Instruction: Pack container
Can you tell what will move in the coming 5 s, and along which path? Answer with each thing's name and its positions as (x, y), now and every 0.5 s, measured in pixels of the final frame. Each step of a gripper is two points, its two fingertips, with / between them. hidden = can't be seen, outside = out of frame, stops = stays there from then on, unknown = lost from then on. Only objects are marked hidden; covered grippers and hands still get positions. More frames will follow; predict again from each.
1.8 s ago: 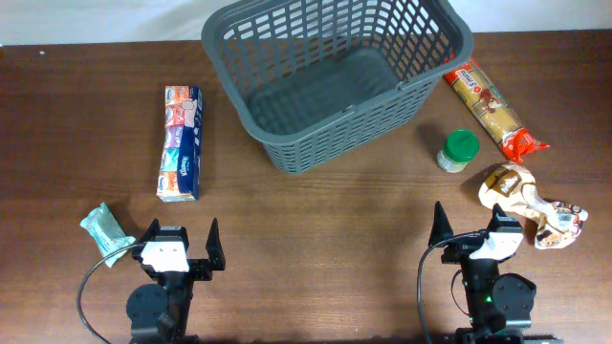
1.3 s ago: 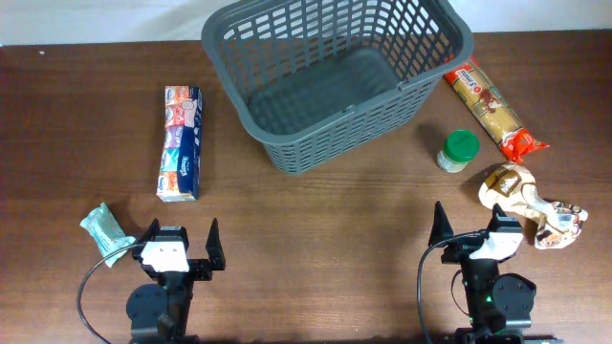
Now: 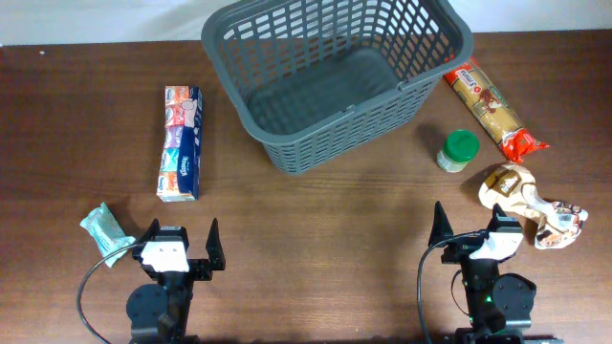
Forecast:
robot's left gripper: (162, 221)/(213, 221) (169, 214)/(219, 217) (205, 204)/(251, 228) (245, 194)/(276, 243) (266, 216)/(279, 286) (231, 189)/(268, 200) (252, 173)/(297, 179) (313, 173)/(372, 182) (313, 177)/(372, 185) (328, 192)/(385, 204) (344, 202)/(383, 211)
robot's right gripper: (443, 205)/(491, 205) (445, 201)/(494, 201) (455, 188)/(510, 180) (411, 161)/(452, 135) (406, 145)/(433, 112) (484, 100)/(542, 103) (484, 102)/(542, 110) (443, 82)/(492, 87) (442, 45)/(495, 40) (429, 7)/outside (404, 11)/(440, 5)

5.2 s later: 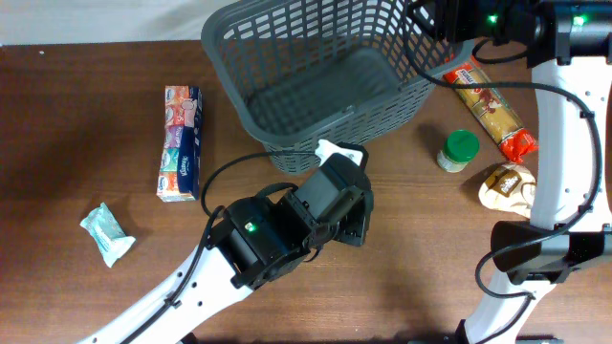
robot's left gripper: (358, 204)/(366, 206) (349, 188)/(349, 188) (336, 172)/(336, 172) (323, 164)/(323, 164) (324, 165)/(324, 165) (312, 158)/(312, 158) (295, 146)/(295, 146) (293, 142)/(293, 142) (275, 135)/(275, 135) (265, 132)/(265, 132) (252, 128)/(252, 128)
robot's right gripper: (410, 11)/(432, 7) (421, 12)/(421, 12) (449, 33)/(449, 33) (454, 40)/(454, 40) (419, 36)/(419, 36) (423, 45)/(423, 45) (424, 52)/(424, 52) (424, 57)/(424, 57) (423, 59)/(423, 59) (413, 65)/(413, 65) (412, 68)/(412, 68)

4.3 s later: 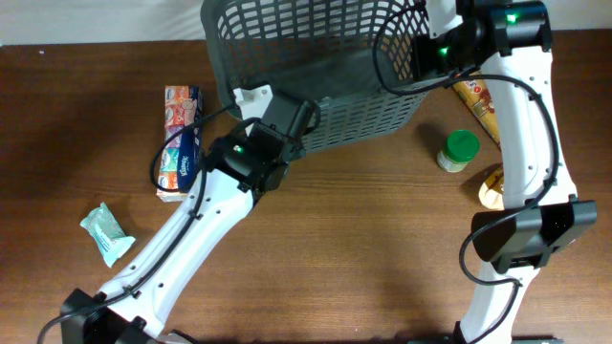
robot's left gripper: (271, 134)/(271, 134) (256, 129)/(256, 129) (249, 125)/(249, 125) (247, 123)/(247, 123) (244, 117)/(244, 117) (239, 117)/(245, 115) (246, 122)/(253, 120) (168, 132)/(227, 109) (101, 148)/(161, 115) (64, 166)/(121, 127) (63, 167)/(118, 130)
robot's right gripper: (414, 64)/(415, 64) (413, 67)/(413, 66) (407, 69)/(407, 69) (393, 74)/(394, 74) (394, 77)/(394, 77) (388, 76)/(401, 73) (383, 41)/(416, 31) (440, 27)/(501, 14) (563, 38)/outside (574, 53)/outside (536, 89)/(581, 118)

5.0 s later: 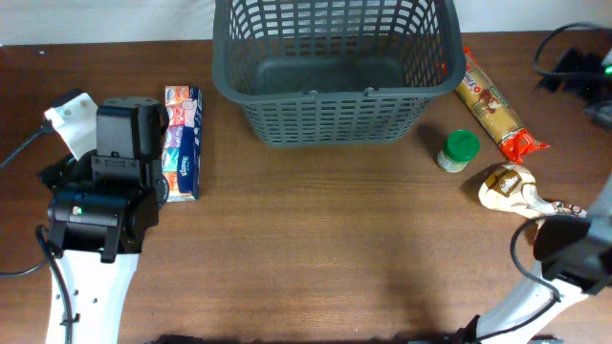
robot's right gripper: (536, 89)/(581, 118) (473, 104)/(519, 114) (470, 111)/(516, 117) (486, 106)/(530, 120) (508, 106)/(509, 106) (509, 38)/(509, 38) (492, 31)/(492, 31) (471, 38)/(471, 38) (468, 38)/(468, 38) (455, 39)/(455, 39) (451, 41)/(451, 41)

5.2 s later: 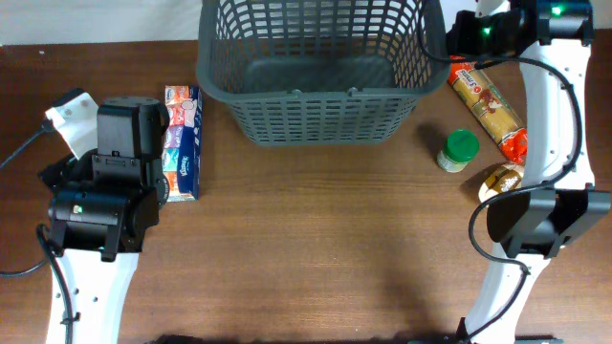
grey plastic basket: (322, 65) (313, 65) (304, 65) stops
robot's right gripper: (444, 41)/(444, 41) (428, 39)/(470, 45) (481, 24)/(526, 38) (503, 66)/(551, 83) (477, 104)/(524, 118) (458, 124)/(501, 135) (446, 141)/(489, 147) (448, 138)/(491, 141) (439, 142)/(481, 144) (436, 153)/(477, 156) (435, 156)/(476, 158)

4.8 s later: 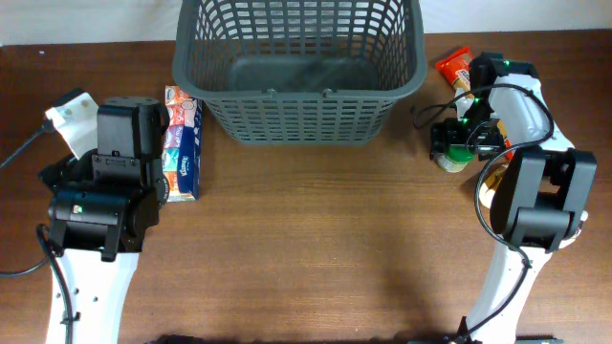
small jar with green lid: (458, 151) (458, 151) (458, 151) (458, 151) (457, 151) (467, 128) hidden hidden hidden hidden (348, 106)
robot's right gripper: (435, 157)/(476, 159) (435, 157)/(475, 159) (433, 165)/(473, 167) (433, 161)/(473, 163) (440, 161)/(466, 162) (451, 136)/(477, 139) (537, 37)/(570, 47) outside (324, 44)/(352, 38) (333, 103)/(358, 99) (326, 99)/(361, 93)

